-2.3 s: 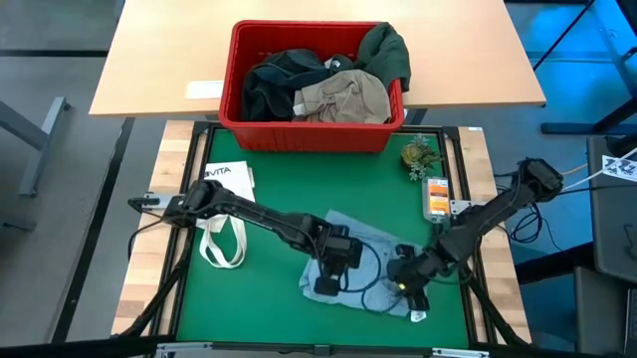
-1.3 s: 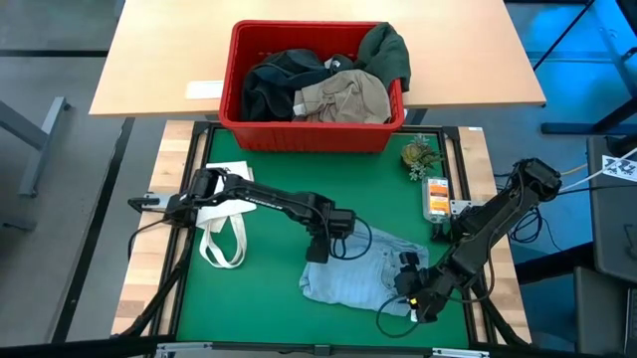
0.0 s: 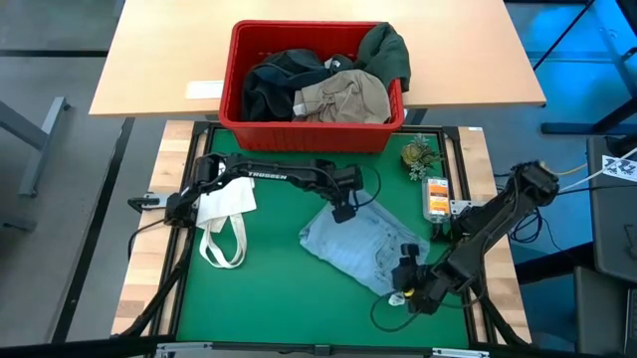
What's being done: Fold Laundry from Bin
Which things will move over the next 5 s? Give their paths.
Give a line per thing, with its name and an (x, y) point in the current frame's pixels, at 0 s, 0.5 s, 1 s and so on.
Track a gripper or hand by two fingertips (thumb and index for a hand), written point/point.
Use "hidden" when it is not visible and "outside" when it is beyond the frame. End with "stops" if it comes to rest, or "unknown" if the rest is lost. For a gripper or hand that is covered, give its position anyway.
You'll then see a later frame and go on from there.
light blue denim shorts: (366, 247) (369, 244) (371, 243) (374, 242) stops
left gripper: (344, 207)/(343, 201) (346, 205)/(345, 199) (347, 203)/(345, 197) (348, 202)/(346, 196) (348, 202)/(346, 196) (346, 203)/(345, 194) (341, 208)/(340, 192) (331, 231)/(332, 214) (324, 239)/(326, 224) (321, 236)/(323, 227) (322, 234)/(323, 228)
right gripper: (402, 287)/(400, 281) (403, 287)/(401, 280) (405, 284)/(404, 275) (409, 270)/(411, 259) (413, 257)/(419, 243) (414, 249)/(422, 233) (410, 251)/(418, 235) (398, 264)/(402, 246) (393, 268)/(395, 252) stops

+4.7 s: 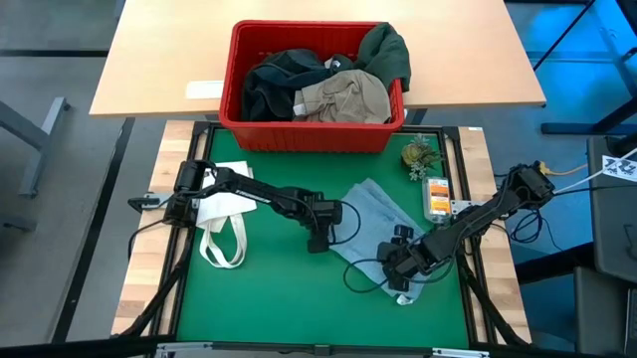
light blue denim shorts: (378, 241) (378, 241) (378, 241) (378, 241) (378, 241) (378, 241) (378, 241) (378, 241) (377, 249) (377, 258) (383, 266)
left gripper: (320, 235)/(321, 229) (323, 234)/(324, 228) (322, 236)/(323, 230) (320, 239)/(320, 233) (321, 239)/(322, 232) (308, 230)/(310, 217) (294, 224)/(295, 204) (286, 227)/(287, 204) stops
right gripper: (392, 268)/(394, 256) (392, 273)/(392, 257) (394, 282)/(393, 267) (392, 287)/(391, 274) (392, 287)/(391, 275) (378, 279)/(378, 261) (360, 259)/(362, 238) (346, 224)/(349, 210) (338, 234)/(339, 225) (335, 249)/(335, 243) (342, 261)/(341, 255)

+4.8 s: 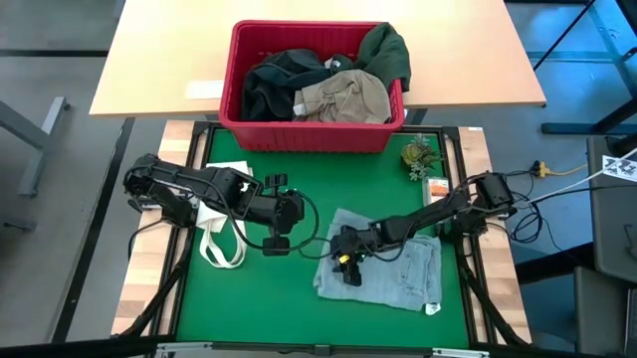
light blue denim shorts: (379, 263) (388, 271) (393, 275) (393, 275) (393, 275) (396, 276) (403, 282) stops
left gripper: (285, 228)/(286, 204) (285, 228)/(286, 204) (285, 228)/(286, 204) (286, 228)/(287, 204) (286, 228)/(287, 204) (287, 228)/(288, 204) (287, 228)/(288, 204) (289, 218)/(290, 194) (281, 177)/(277, 153) (277, 161)/(271, 137) (275, 160)/(269, 136)
right gripper: (338, 257)/(337, 251) (346, 268)/(345, 263) (352, 273)/(351, 267) (355, 273)/(351, 263) (367, 264)/(366, 256) (377, 260)/(376, 254) (386, 268)/(385, 262) (387, 253)/(387, 246) (389, 200)/(391, 191) (387, 155)/(391, 142) (383, 114)/(390, 98)

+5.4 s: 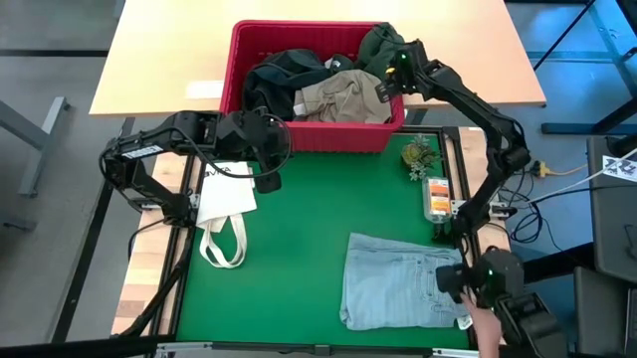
dark green garment: (380, 56) (380, 56) (380, 56) (380, 56) (380, 56) (380, 56) (380, 56) (380, 56) (383, 59) (387, 65) (369, 77)
left gripper: (274, 159)/(268, 135) (274, 159)/(268, 135) (274, 159)/(268, 135) (274, 159)/(268, 135) (274, 159)/(268, 135) (274, 159)/(268, 135) (274, 159)/(268, 135) (274, 159)/(268, 135) (275, 159)/(269, 135) (300, 155)/(294, 131) (320, 137)/(310, 115)
right gripper: (379, 82)/(388, 63) (374, 80)/(384, 60) (375, 73)/(388, 56) (372, 76)/(383, 57) (374, 74)/(384, 57) (375, 71)/(384, 57) (376, 66)/(381, 60) (376, 66)/(380, 61) (387, 62)/(389, 57) (396, 65)/(398, 60) (378, 82)/(378, 76)
human hand: (462, 294)/(476, 288) (457, 284)/(474, 280) (459, 277)/(476, 273) (455, 275)/(471, 270) (453, 274)/(470, 269) (452, 271)/(469, 267) (454, 268)/(470, 265) (454, 269)/(470, 265) (459, 289)/(477, 284) (468, 318)/(486, 311) outside

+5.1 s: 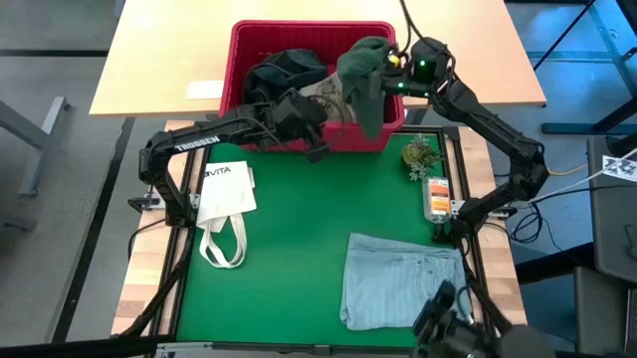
dark green garment: (365, 80) (348, 121) (343, 143) (348, 175) (352, 206) (354, 225) (354, 225) (354, 225) (349, 220) (335, 218) (301, 232)
left gripper: (323, 133)/(314, 111) (317, 120)/(306, 99) (296, 127)/(286, 105) (303, 153)/(298, 131) (310, 179)/(311, 157) (316, 195)/(319, 176) (318, 196)/(320, 183) (321, 197)/(322, 190) (306, 189)/(306, 185) (281, 183)/(282, 179) (265, 209)/(267, 204)
right gripper: (374, 86)/(374, 80) (360, 126)/(358, 120) (369, 167)/(366, 162) (372, 177)/(370, 172) (375, 186)/(374, 182) (377, 192)/(376, 188) (377, 192)/(376, 188) (377, 192)/(376, 188) (375, 192)/(374, 188) (369, 193)/(368, 187) (358, 196)/(355, 181)

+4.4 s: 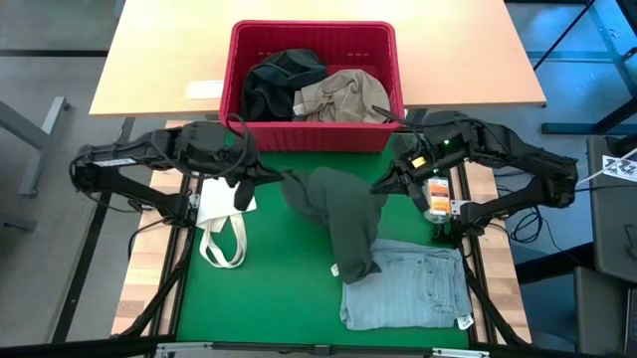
dark green garment: (341, 215) (308, 229) (295, 235) (295, 239) (297, 242) (297, 244) (299, 247) (300, 253) stops
left gripper: (285, 178)/(285, 174) (268, 204)/(270, 199) (266, 225)/(269, 216) (264, 246)/(275, 227) (276, 270)/(291, 245) (301, 280)/(316, 254) (323, 272)/(330, 257) (342, 239)/(344, 234) (315, 243)/(323, 229) (289, 274)/(302, 255) (285, 294)/(300, 277)
right gripper: (371, 192)/(370, 188) (361, 195)/(357, 182) (337, 219)/(328, 201) (309, 230)/(299, 212) (289, 236)/(280, 218) (305, 239)/(296, 221) (338, 229)/(329, 209) (353, 221)/(344, 201) (357, 221)/(348, 202) stops

